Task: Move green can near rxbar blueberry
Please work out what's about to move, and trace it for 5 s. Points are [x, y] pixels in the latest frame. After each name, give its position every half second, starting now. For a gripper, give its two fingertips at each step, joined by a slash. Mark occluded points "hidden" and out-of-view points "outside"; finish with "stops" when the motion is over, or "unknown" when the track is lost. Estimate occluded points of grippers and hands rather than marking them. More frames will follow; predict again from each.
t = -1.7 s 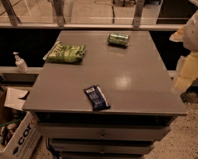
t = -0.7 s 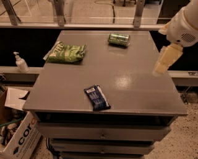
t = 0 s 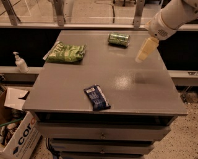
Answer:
green soda can: [119, 39] [119, 39] [119, 39] [119, 39] [119, 39] [116, 40] [117, 39] [118, 38] [120, 42] [124, 49] [129, 60]
robot gripper with yellow fingers: [138, 61]/[145, 27] [129, 56]/[138, 28] [124, 53]/[133, 29] [122, 51]/[130, 32] [118, 50]/[126, 33] [116, 47]/[121, 35] [117, 45]/[120, 35] [119, 43]/[121, 35] [122, 48]/[124, 38] [127, 55]/[128, 45] [133, 66]/[132, 54]

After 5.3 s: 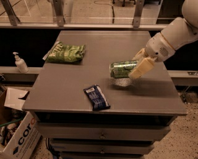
green soda can: [125, 69] [119, 80] [115, 89] [114, 91] [113, 91] [114, 90] [115, 87] [117, 83] stops
dark blue rxbar packet: [97, 98] [97, 98] [96, 98] [94, 98] stops
robot gripper with yellow fingers: [131, 76]/[129, 63] [126, 88]/[124, 72] [121, 98]/[119, 80] [120, 100]/[119, 82] [119, 102]/[118, 82] [121, 104]/[118, 80] [127, 110]/[119, 75] [128, 109]/[120, 73] [130, 108]/[121, 71] [133, 107]/[123, 70] [137, 102]/[128, 64]

